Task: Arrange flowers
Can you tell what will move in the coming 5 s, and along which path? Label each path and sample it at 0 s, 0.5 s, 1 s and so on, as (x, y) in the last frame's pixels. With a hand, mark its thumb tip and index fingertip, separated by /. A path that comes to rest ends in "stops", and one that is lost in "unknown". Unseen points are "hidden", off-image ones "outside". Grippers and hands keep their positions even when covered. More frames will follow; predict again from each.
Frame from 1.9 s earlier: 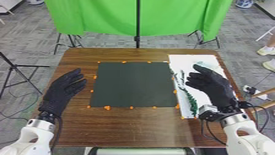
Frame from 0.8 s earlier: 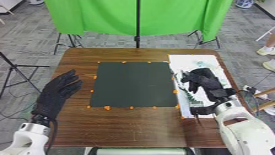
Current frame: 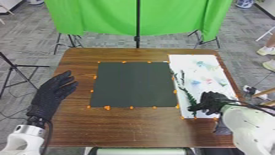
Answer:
green fern sprig: (191, 102) (191, 102) (190, 102) (189, 96) (187, 90) (170, 85) (132, 86) (112, 91) (109, 93) stops
left hand: (77, 83)/(70, 72) (77, 83)/(70, 71) (78, 83)/(70, 72) (71, 83)/(64, 72) (64, 84)/(57, 72) (52, 89)/(45, 77) (48, 96)/(40, 84) (56, 94)/(48, 82) (61, 91)/(55, 79) (65, 90)/(59, 78) (63, 92)/(57, 80)
right hand: (188, 109)/(201, 102) (186, 109)/(197, 100) (186, 109)/(190, 106) (185, 101)/(188, 98) (183, 93)/(186, 90) (166, 86)/(168, 82) (128, 86)/(129, 82) (108, 90)/(109, 85) (106, 93)/(106, 88) (104, 96)/(106, 91) (102, 93)/(108, 85)

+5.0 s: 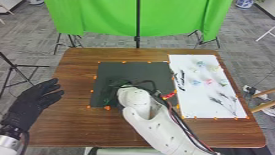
branched sprig with yellow-green buds: (226, 103) hidden (226, 103) (226, 103) (226, 103) (226, 103) (227, 102) (227, 102) (227, 102) (227, 102) (220, 99)
left hand: (63, 92)/(57, 80) (58, 95)/(51, 83) (57, 95)/(50, 83) (57, 96)/(50, 83) (57, 96)/(50, 84) stops
right hand: (102, 93)/(108, 85) (130, 62)/(141, 54) (211, 61)/(223, 54) (216, 77)/(228, 69) (221, 93)/(233, 85) (226, 106)/(236, 99) (228, 99)/(235, 95) (228, 91)/(241, 84) (224, 101)/(237, 93) (226, 105)/(233, 100) (218, 101)/(222, 100)

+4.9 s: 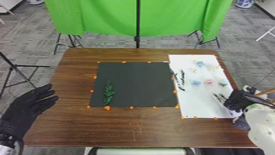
branched sprig with yellow-green buds: (227, 102) (194, 88) (164, 79) (141, 89) (133, 92) (129, 94) stops
left hand: (58, 97)/(52, 85) (59, 97)/(52, 85) (60, 97)/(53, 85) (63, 97)/(56, 85) (65, 97)/(59, 85) (67, 97)/(61, 85) (68, 97)/(62, 85) (67, 97)/(61, 85) (65, 97)/(59, 85) (63, 97)/(57, 85) (63, 97)/(57, 85)
right hand: (224, 104)/(228, 103) (195, 90)/(198, 88) (167, 81)/(169, 77) (142, 89)/(143, 84) (132, 94)/(134, 89) (128, 96)/(129, 91) (131, 90)/(133, 85) (141, 77)/(146, 72) (160, 72)/(168, 65) (186, 80)/(196, 73) (179, 71)/(189, 63)

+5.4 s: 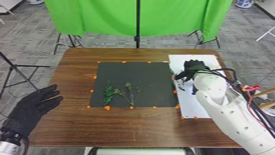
dark forked leafy sprig: (178, 79) (178, 79) (178, 80) (177, 81) (176, 82) (173, 83) (171, 84) (171, 84) (172, 85) (172, 85) (168, 86)
right hand: (174, 78)/(184, 71) (174, 76)/(181, 69) (174, 78)/(177, 75) (174, 80)/(177, 76) (173, 82)/(176, 78) (171, 81)/(175, 76) (170, 79)/(176, 72) (171, 84)/(176, 77) (172, 85)/(174, 81) (170, 85)/(172, 80) (166, 86)/(167, 81)

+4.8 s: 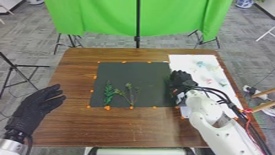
dark forked leafy sprig: (172, 84) (161, 89) (154, 92) (153, 93) stops
left hand: (65, 97)/(59, 85) (66, 98)/(60, 86) (66, 98)/(60, 86) (66, 98)/(61, 86) (67, 98)/(61, 86) (67, 98)/(61, 86) (64, 97)/(58, 85) (58, 92)/(52, 80) (56, 89)/(49, 76) stops
right hand: (170, 85)/(171, 80) (159, 88)/(161, 83) (151, 91)/(153, 87) (149, 93)/(152, 88) (150, 94)/(154, 87) (148, 90)/(157, 82) (160, 72)/(170, 66) (185, 73)/(189, 60) (189, 80)/(191, 65) (191, 84)/(193, 72) (192, 88)/(193, 77)

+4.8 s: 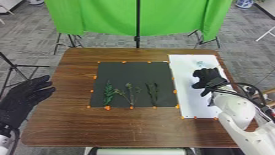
light blue flower: (194, 85) (194, 86) (177, 78) (154, 77) (125, 84) (95, 91) (98, 90) (100, 93) stops
left hand: (55, 89)/(49, 76) (54, 88)/(48, 76) (48, 87)/(41, 74) (46, 86)/(39, 73) (52, 86)/(45, 73) (57, 86)/(51, 73) (58, 85)/(54, 74) (58, 85)/(54, 75) (58, 86)/(53, 74) (57, 89)/(51, 76) (56, 90)/(49, 77)
right hand: (192, 86)/(193, 75) (192, 90)/(193, 81) (177, 83)/(177, 74) (156, 80)/(155, 72) (127, 86)/(124, 78) (97, 92)/(92, 84) (99, 92)/(95, 85) (101, 88)/(96, 81) (99, 83)/(96, 74) (133, 63)/(133, 50) (190, 62)/(194, 49)

